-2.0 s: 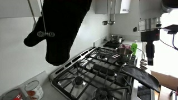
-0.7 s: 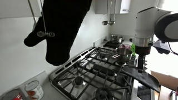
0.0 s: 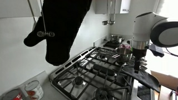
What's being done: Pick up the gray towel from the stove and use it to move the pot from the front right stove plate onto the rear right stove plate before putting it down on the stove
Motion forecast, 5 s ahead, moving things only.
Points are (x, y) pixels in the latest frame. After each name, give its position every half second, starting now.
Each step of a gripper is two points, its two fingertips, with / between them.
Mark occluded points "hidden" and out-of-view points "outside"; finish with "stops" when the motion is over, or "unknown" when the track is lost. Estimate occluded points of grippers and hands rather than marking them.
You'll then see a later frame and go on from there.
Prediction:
gray towel: (141, 77) (141, 77) (141, 77) (141, 77) (141, 76) (141, 75) (140, 74) (138, 72) (131, 65) (125, 60) (122, 59)
gripper: (138, 65)/(136, 73) (130, 68)/(129, 75) (126, 68)/(125, 75) (125, 71)/(124, 74) (125, 72)/(124, 72) (129, 65)/(129, 65) (127, 59)/(127, 59) (126, 57)/(126, 58) (125, 51)/(125, 51) (120, 44)/(119, 44) (118, 43)/(118, 43)

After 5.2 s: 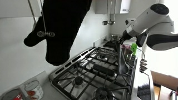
gray towel: (121, 59) (119, 57) (118, 58) (117, 58) stops
gripper: (118, 43)/(118, 43) (116, 40)/(116, 41) (112, 42)/(112, 43) (109, 42)/(108, 42) (109, 43)/(106, 47) (109, 45)/(105, 50) (109, 47)/(104, 51) (113, 47)/(107, 51) (115, 47)/(108, 49) (118, 48)/(109, 49) (119, 53)/(110, 53)

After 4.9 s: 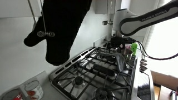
gray towel: (115, 59) (115, 59) (116, 59) (116, 60) (116, 60) (115, 59) (113, 57) (111, 56) (109, 55) stops
steel pot: (123, 55) (123, 55) (121, 54) (118, 53) (117, 52) (115, 51) (112, 49) (109, 49) (106, 49) stops
gripper: (119, 53)/(109, 52) (120, 54)/(110, 53) (118, 57)/(112, 56) (117, 57)/(113, 57) (117, 57)/(113, 57) (116, 56)/(112, 56) (114, 55)/(111, 54) (112, 53)/(109, 53) (111, 52)/(108, 52) (110, 52)/(107, 52) (111, 49)/(104, 50)

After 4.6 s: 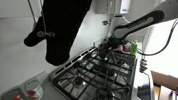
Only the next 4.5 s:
gray towel: (108, 54) (108, 54) (108, 54) (108, 54) (109, 53) (111, 51) (116, 57) (120, 65) (117, 71) (117, 71)
gripper: (110, 52)/(106, 52) (111, 49)/(104, 49) (108, 49)/(106, 50) (108, 49)/(107, 49) (108, 47)/(108, 47) (113, 44)/(113, 44) (118, 47)/(118, 47) (123, 52)/(120, 53) (126, 41)/(119, 43) (131, 35)/(122, 38)

